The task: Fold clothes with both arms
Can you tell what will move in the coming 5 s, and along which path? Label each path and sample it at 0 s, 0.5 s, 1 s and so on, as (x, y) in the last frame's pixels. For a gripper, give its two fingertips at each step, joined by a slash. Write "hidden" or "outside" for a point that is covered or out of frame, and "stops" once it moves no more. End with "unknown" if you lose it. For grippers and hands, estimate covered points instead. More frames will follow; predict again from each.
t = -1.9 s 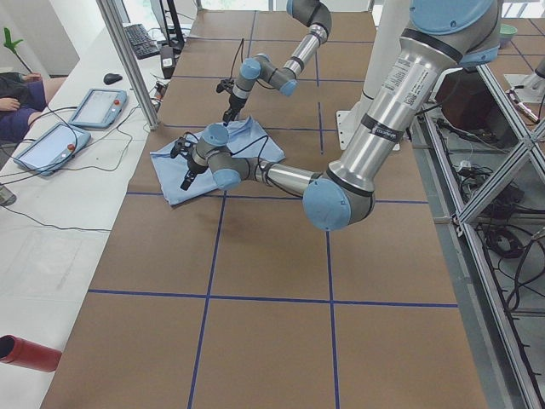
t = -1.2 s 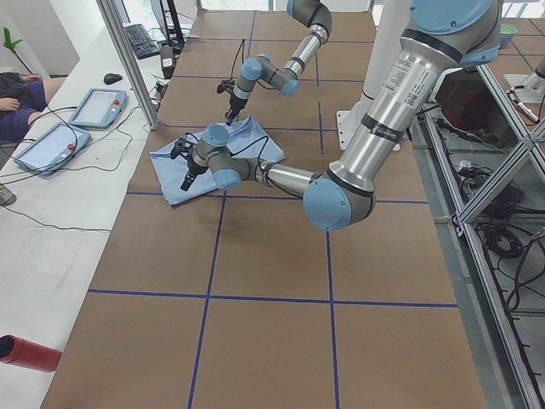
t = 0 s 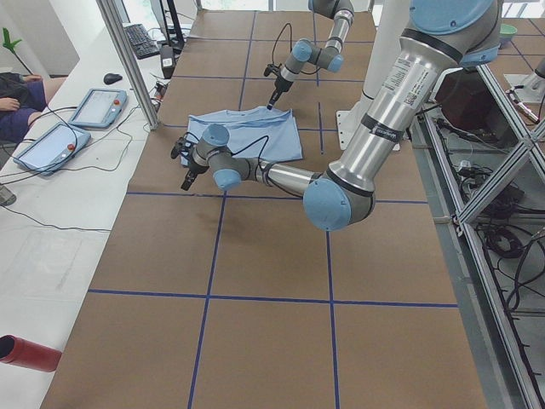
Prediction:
light blue garment: (244, 136) (248, 133) (253, 130) (258, 127) (258, 127) (258, 127) (259, 126) (262, 124) (264, 123) stops
robot's right gripper: (268, 109)/(268, 109) (283, 99)/(284, 98) (289, 102)/(290, 95) (301, 108)/(296, 98) (302, 108)/(299, 103) (302, 105)/(299, 101) (302, 103)/(300, 101) (300, 101)/(300, 101) (307, 94)/(307, 94) (314, 99)/(313, 95) (299, 104)/(299, 97)

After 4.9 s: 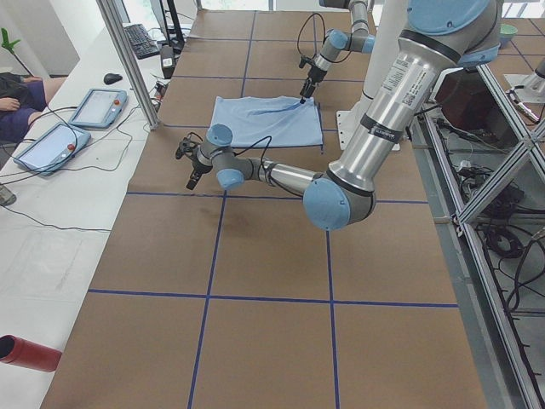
robot's left gripper: (189, 187)/(198, 171) (190, 187)/(198, 171) (190, 188)/(199, 171) (190, 188)/(199, 171) (191, 188)/(199, 171) (191, 187)/(200, 171) (192, 187)/(200, 171) (192, 187)/(201, 170) (214, 167)/(219, 148) (266, 142)/(268, 121) (294, 142)/(290, 123)
robot's right gripper: (302, 103)/(302, 96) (283, 109)/(284, 102) (284, 109)/(284, 103) (285, 107)/(285, 105) (283, 104)/(283, 104) (282, 101)/(282, 101) (283, 93)/(283, 92) (280, 93)/(281, 89) (280, 88)/(281, 83) (281, 82)/(283, 79) (280, 82)/(283, 80)

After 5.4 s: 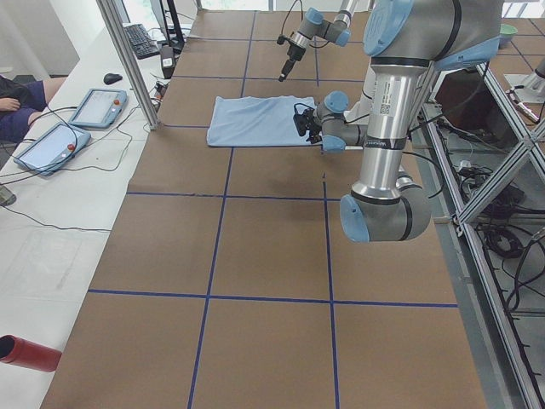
robot's left gripper: (307, 140)/(302, 127) (316, 142)/(311, 130) (318, 147)/(313, 134) (320, 147)/(315, 135) (320, 145)/(315, 134) (317, 139)/(317, 138) stops
robot's right gripper: (280, 82)/(283, 80) (280, 82)/(283, 80) (280, 83)/(283, 80) (280, 83)/(283, 80) (280, 83)/(283, 80) (280, 83)/(283, 81) (282, 86)/(288, 84) (293, 97)/(301, 94) (303, 103)/(312, 98) (307, 107)/(315, 101) (307, 108)/(315, 102)

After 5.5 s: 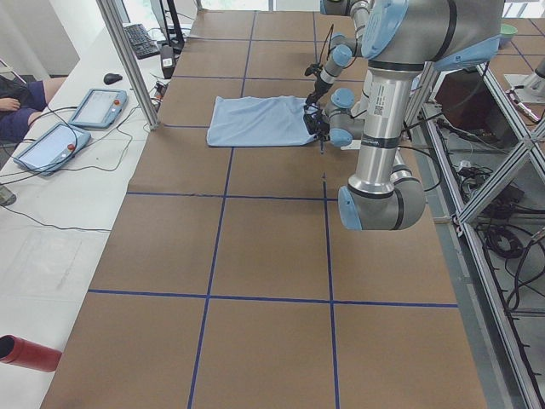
light blue garment: (263, 122) (263, 122) (263, 122) (270, 122) (277, 121) (284, 121) (283, 122) (282, 123) stops
robot's left gripper: (315, 137)/(315, 136) (315, 136)/(315, 135) (315, 134)/(315, 133) (319, 115)/(319, 114) (327, 98)/(327, 97) (319, 102)/(319, 101) (294, 113)/(294, 112) (275, 120)/(275, 120) (267, 129)/(267, 128) (262, 136)/(262, 135) (261, 137)/(261, 136)
robot's right gripper: (306, 109)/(314, 103) (307, 109)/(311, 106) (307, 108)/(307, 107) (306, 96)/(307, 96) (324, 71)/(324, 71) (314, 76)/(315, 76) (290, 90)/(290, 90) (276, 94)/(277, 94) (268, 104)/(269, 104) stops

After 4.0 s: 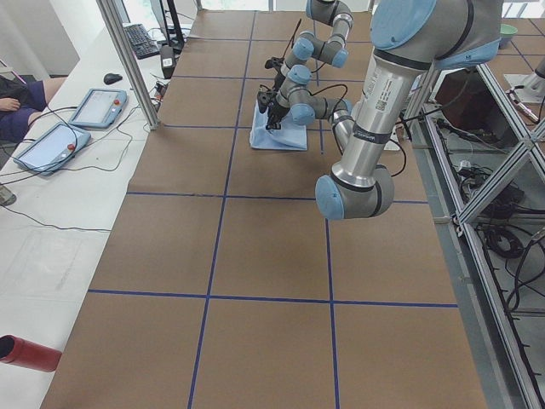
robot's left gripper: (267, 129)/(267, 128) (262, 136)/(262, 135) (261, 137)/(261, 136) (260, 135)/(260, 135) (258, 137)/(258, 129) (253, 139)/(254, 122) (252, 140)/(253, 123) (252, 139)/(253, 122) (253, 140)/(253, 123) (254, 141)/(254, 124) (265, 147)/(264, 131)
robot's right gripper: (268, 104)/(269, 104) (266, 105)/(267, 105) (265, 105)/(266, 105) (264, 104)/(264, 103) (261, 105)/(266, 100) (274, 115)/(278, 105) (278, 120)/(278, 108) (267, 118)/(268, 106) (248, 112)/(250, 99) (233, 101)/(236, 89) (231, 98)/(234, 88)

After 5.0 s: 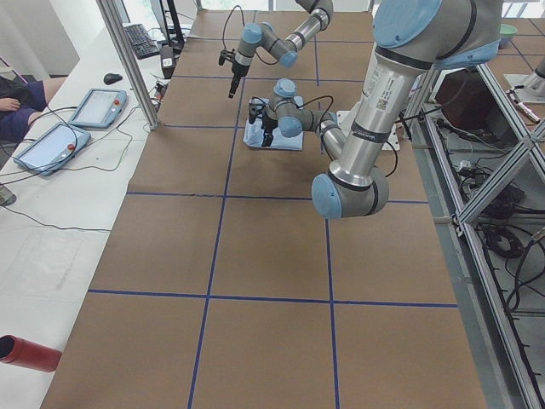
robot's left gripper: (264, 147)/(263, 130) (265, 150)/(265, 135) (253, 154)/(252, 139) (233, 155)/(234, 140) (231, 150)/(232, 134) stops
robot's right gripper: (231, 98)/(234, 88) (231, 98)/(234, 88) (231, 98)/(234, 88) (231, 98)/(234, 88) (241, 104)/(245, 95) (250, 111)/(253, 102) (252, 111)/(253, 105) (253, 108)/(253, 108) (248, 104)/(248, 104) (241, 98)/(241, 98) (239, 100)/(240, 96)

